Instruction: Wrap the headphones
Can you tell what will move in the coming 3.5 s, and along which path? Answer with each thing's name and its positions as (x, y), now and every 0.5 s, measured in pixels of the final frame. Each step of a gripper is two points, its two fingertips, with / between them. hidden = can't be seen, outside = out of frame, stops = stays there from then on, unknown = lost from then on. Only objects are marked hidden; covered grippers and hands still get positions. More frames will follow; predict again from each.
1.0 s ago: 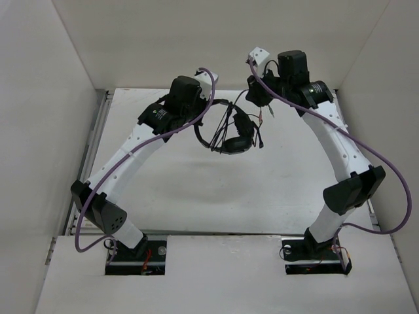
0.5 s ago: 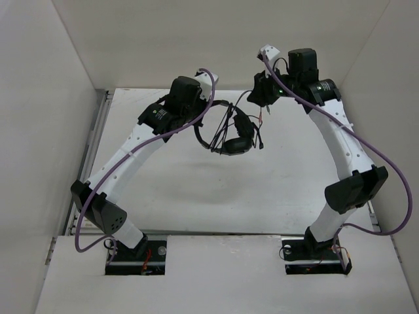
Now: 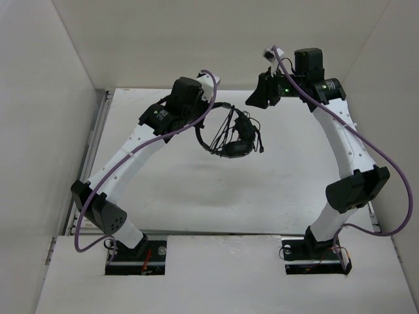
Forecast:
robot's left gripper: (202, 115)/(205, 116) (195, 121)/(198, 122) (200, 131)/(202, 131) (198, 133)/(203, 133) (194, 131)/(206, 130) (138, 91)/(163, 97) (94, 151)/(121, 144) (89, 154)/(116, 146)
robot's right gripper: (246, 102)/(251, 97) (259, 95)/(265, 92) (276, 105)/(282, 102) (293, 110)/(300, 108) (297, 117)/(304, 115) (335, 133)/(347, 133) (351, 165)/(370, 171) (345, 161)/(375, 169)

